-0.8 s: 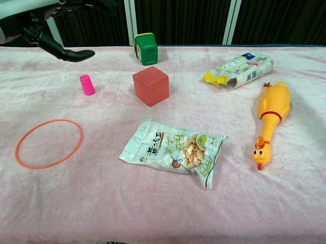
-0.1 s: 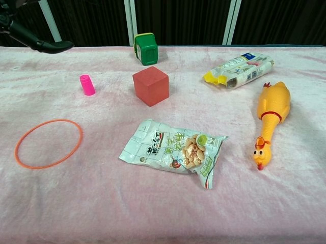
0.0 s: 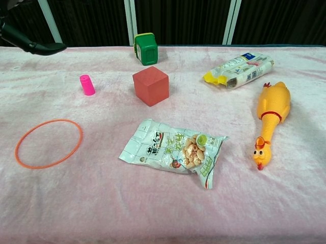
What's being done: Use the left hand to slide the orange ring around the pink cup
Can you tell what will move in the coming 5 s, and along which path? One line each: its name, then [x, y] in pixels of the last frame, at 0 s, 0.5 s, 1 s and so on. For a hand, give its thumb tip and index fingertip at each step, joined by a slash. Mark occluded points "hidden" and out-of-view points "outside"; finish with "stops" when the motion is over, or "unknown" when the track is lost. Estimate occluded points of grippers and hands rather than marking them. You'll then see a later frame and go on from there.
left robot hand: [65, 46]/[81, 1] outside [0, 119]/[2, 103] [2, 143]/[11, 128] [9, 162]/[23, 149] [18, 168]/[30, 156] [22, 173]/[31, 164] [24, 169]/[29, 164] [25, 169]/[30, 164] [25, 168]/[30, 163] [25, 163]/[28, 160]

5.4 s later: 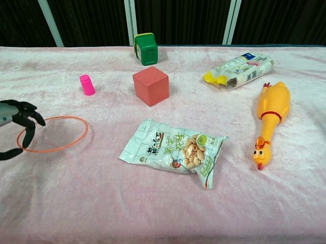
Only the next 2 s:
orange ring: [52, 134] [72, 75] [88, 30] [83, 57] [87, 93]
left robot hand: [22, 150]/[24, 147] [42, 80]/[44, 76] [60, 29]/[62, 25] [60, 60]/[65, 48] [61, 102]/[78, 64]

